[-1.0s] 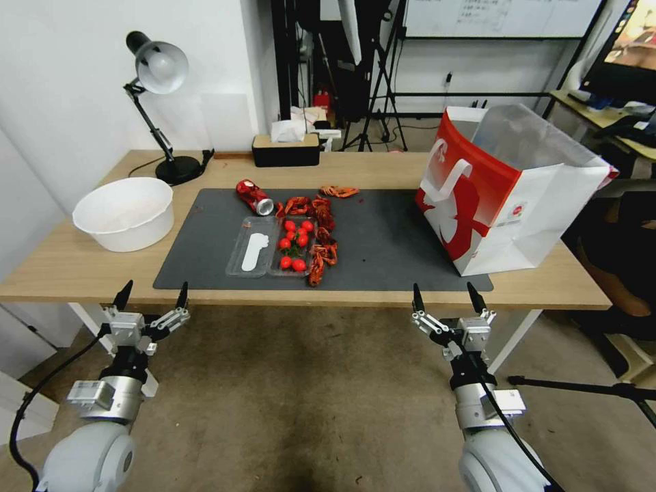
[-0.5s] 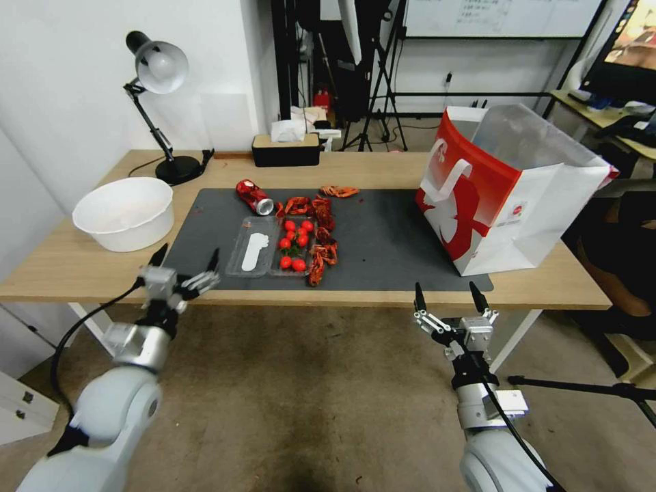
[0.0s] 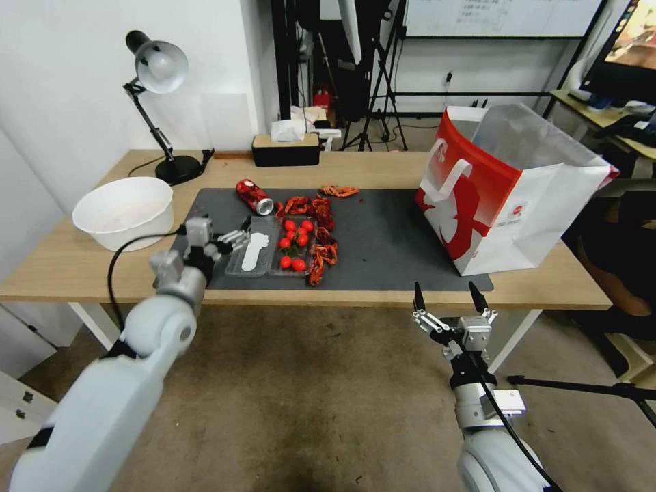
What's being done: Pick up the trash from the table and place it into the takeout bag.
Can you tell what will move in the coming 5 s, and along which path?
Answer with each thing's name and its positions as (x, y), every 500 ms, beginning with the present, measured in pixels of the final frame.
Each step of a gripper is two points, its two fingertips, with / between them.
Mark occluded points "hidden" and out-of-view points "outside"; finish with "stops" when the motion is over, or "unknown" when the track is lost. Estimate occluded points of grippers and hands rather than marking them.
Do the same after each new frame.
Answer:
red soda can: (254, 197) (254, 197) (254, 197) (254, 197) (253, 195) (258, 166) (339, 106) (445, 76) (533, 95) (516, 119) hidden
robot's left gripper: (209, 215)/(250, 216) (226, 207)/(263, 203) (241, 197)/(277, 194) (244, 200)/(273, 198) (249, 202)/(267, 201) (247, 200)/(265, 200) (257, 167)/(277, 167) (387, 97)/(411, 100) (517, 109)/(548, 116) (502, 124)/(539, 134) (449, 84)/(505, 89)
robot's right gripper: (470, 281)/(419, 282) (478, 279)/(426, 279) (481, 278)/(428, 278) (482, 279)/(430, 278) (483, 279)/(430, 278) (483, 279)/(430, 277) (482, 277)/(430, 276) (485, 279)/(432, 277) stops

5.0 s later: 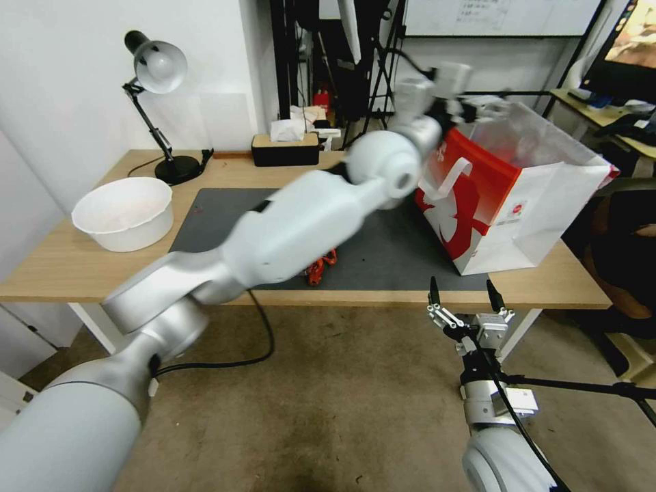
robot's left gripper: (449, 84)/(505, 89) (333, 111)/(377, 114) (259, 145)/(301, 149) (205, 181)/(249, 186) (177, 212)/(225, 216) (162, 232)/(210, 234) (152, 250)/(201, 252) (145, 279)/(195, 280) stops
robot's right gripper: (488, 280)/(435, 277) (485, 280)/(432, 278) (479, 281)/(427, 280) (473, 284)/(421, 283) (471, 286)/(420, 286) (471, 287)/(420, 287) (472, 289)/(421, 289) stops

